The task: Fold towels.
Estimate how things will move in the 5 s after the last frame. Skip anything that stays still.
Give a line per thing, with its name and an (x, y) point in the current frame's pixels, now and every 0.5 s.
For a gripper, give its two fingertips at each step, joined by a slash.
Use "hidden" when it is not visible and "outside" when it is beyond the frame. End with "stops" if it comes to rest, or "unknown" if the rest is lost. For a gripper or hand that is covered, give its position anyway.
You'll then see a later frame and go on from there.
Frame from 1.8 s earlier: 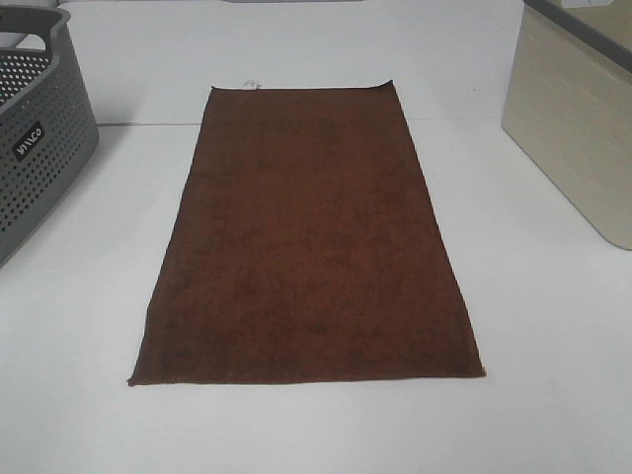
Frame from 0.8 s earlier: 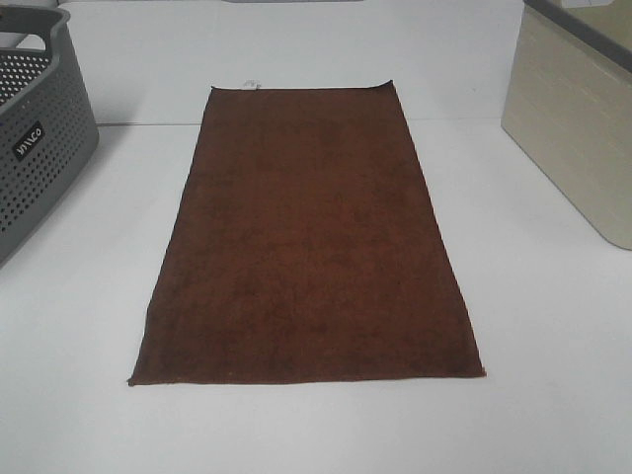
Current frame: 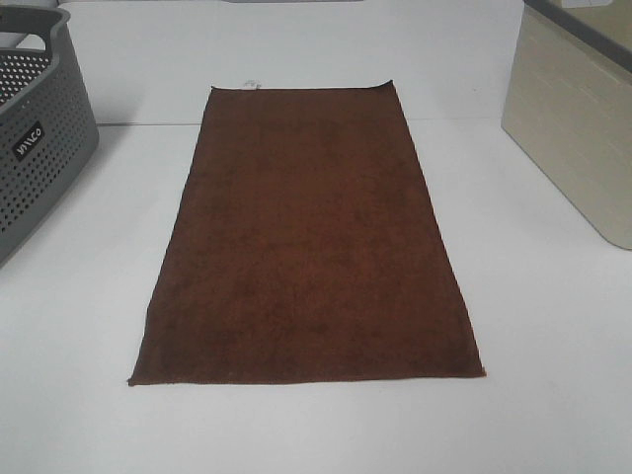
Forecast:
left gripper: outside outside outside outside outside outside (21, 279)/(8, 305) (110, 306)/(67, 334) (155, 304)/(117, 330) (199, 305)/(165, 326) (191, 316)/(179, 327)
right gripper: outside outside outside outside outside outside (559, 296)/(620, 329) (477, 287)/(543, 315) (443, 303)/(501, 326) (413, 314)/(461, 331) (426, 317)/(442, 326)

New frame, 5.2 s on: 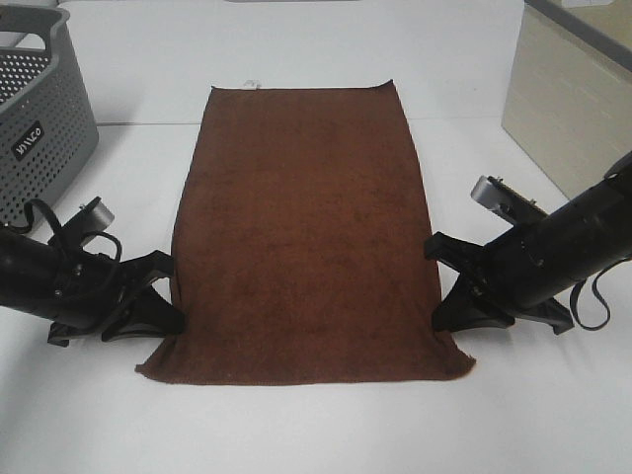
brown towel: (305, 247) (306, 277) (306, 322) (307, 316) (301, 238) (298, 212) (298, 197) (298, 187) (298, 195) stops
left gripper: (184, 321)/(181, 327) (162, 347)/(159, 353) (125, 446)/(121, 455) (145, 397)/(141, 406) (171, 232)/(167, 238) (187, 157)/(184, 163) (195, 129)/(191, 135) (204, 106)/(191, 115) (215, 102)/(169, 124) (214, 100)/(168, 120) (202, 135)/(154, 167)
right gripper: (433, 319)/(436, 326) (460, 345)/(463, 352) (499, 431)/(502, 440) (493, 378)/(496, 387) (449, 228)/(452, 236) (421, 150)/(424, 156) (412, 130)/(416, 135) (401, 114)/(413, 120) (386, 116)/(433, 128) (387, 126)/(441, 140) (395, 144)/(450, 162)

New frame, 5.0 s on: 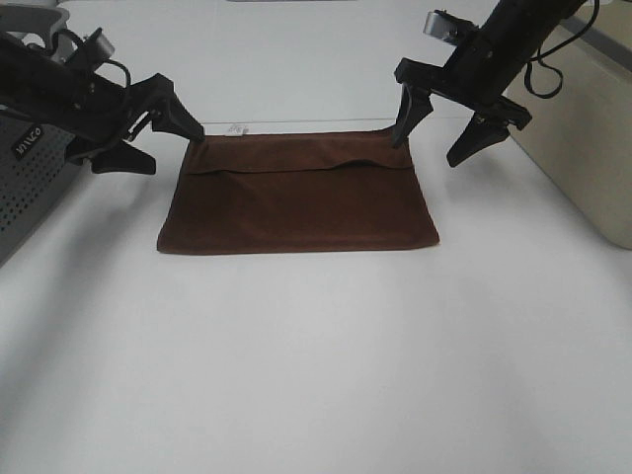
brown towel: (298, 195) (298, 195) (298, 195) (298, 202) (297, 214) (297, 227) (291, 269) (289, 276) (286, 247) (285, 239) (285, 241)
left gripper: (202, 135)/(154, 167) (188, 171)/(136, 200) (207, 194)/(156, 218) (207, 214)/(165, 232) (190, 233)/(164, 245) (174, 252)/(163, 258) (140, 311)/(134, 316) (135, 299)/(129, 304) (153, 230)/(147, 235) (166, 208)/(147, 216) (176, 215)/(130, 231)
right gripper: (395, 144)/(450, 162) (397, 187)/(455, 209) (393, 193)/(446, 213) (399, 207)/(441, 223) (413, 228)/(439, 238) (426, 250)/(436, 254) (448, 309)/(454, 311) (453, 305)/(458, 308) (431, 242)/(436, 245) (411, 215)/(428, 222) (396, 212)/(443, 228)

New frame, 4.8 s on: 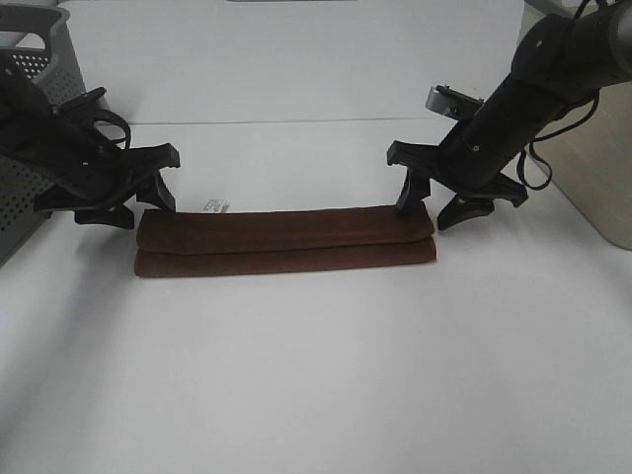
brown towel: (285, 241) (285, 241) (267, 237) (246, 232) (226, 228) (274, 225) (287, 233) (294, 238) stops
left gripper: (174, 208)/(133, 223) (180, 224)/(126, 243) (166, 206)/(126, 221) (149, 186)/(127, 196) (133, 166)/(127, 171) (246, 145)/(239, 149) (296, 111)/(272, 128) (314, 88)/(277, 114) (278, 88)/(242, 112) (242, 89)/(206, 110) (203, 102)/(161, 114)
right gripper: (400, 211)/(440, 226) (391, 214)/(448, 232) (393, 200)/(453, 217) (396, 184)/(457, 201) (399, 169)/(462, 186) (405, 153)/(470, 173) (393, 146)/(457, 171) (370, 152)/(430, 181) (331, 180)/(383, 210) (292, 208)/(335, 240) (328, 198)/(381, 221)

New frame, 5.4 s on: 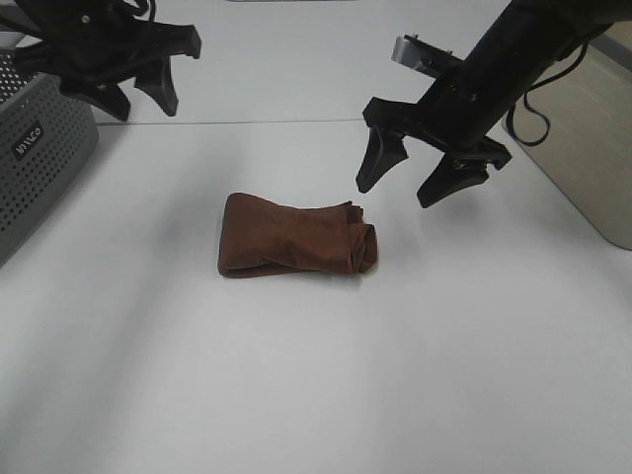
left gripper: (172, 113)/(125, 118) (37, 113)/(8, 114) outside outside outside outside outside outside outside outside outside
right gripper: (361, 189)/(423, 203) (438, 153)/(518, 165) outside outside outside outside outside outside outside outside outside

